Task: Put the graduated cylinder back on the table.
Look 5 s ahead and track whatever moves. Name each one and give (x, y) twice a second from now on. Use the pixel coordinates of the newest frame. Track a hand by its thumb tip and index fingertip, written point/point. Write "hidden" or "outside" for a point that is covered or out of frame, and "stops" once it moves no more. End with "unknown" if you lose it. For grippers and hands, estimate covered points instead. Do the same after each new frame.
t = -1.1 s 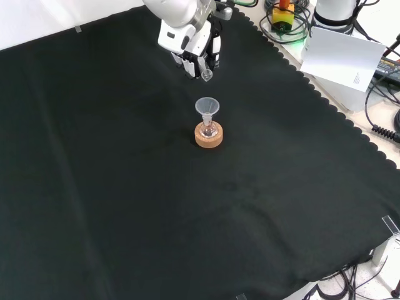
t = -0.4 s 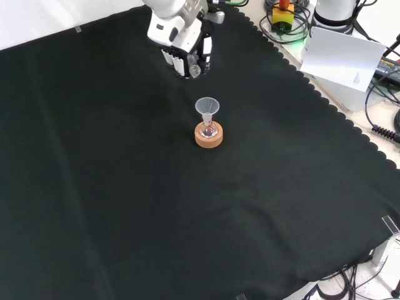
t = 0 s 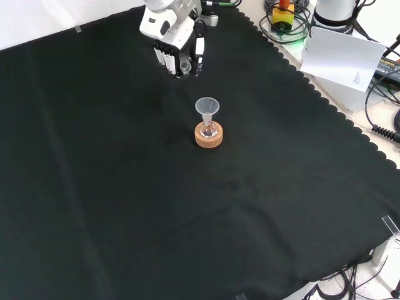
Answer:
clear glass graduated cylinder: (185, 67) (179, 70) (173, 76) (167, 82) (164, 88) (162, 93) (162, 95) (162, 96) (163, 97) (163, 97) (161, 94)
white five-fingered robot hand: (196, 74)/(179, 76) (188, 77)/(171, 78) (184, 82)/(166, 84) (177, 89)/(160, 91) (174, 95)/(158, 98) (171, 101)/(157, 105) (171, 104)/(156, 107) (171, 106)/(157, 108) (171, 108)/(157, 110) (172, 108)/(157, 110) (170, 104)/(153, 107)

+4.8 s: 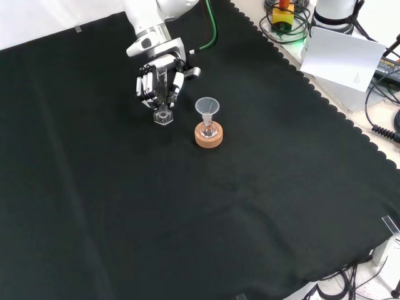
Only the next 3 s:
white five-fingered robot hand: (171, 105)/(154, 107) (168, 103)/(152, 106) (166, 104)/(149, 108) (166, 101)/(142, 106) (165, 95)/(132, 99) (163, 79)/(121, 79) (162, 57)/(117, 52)

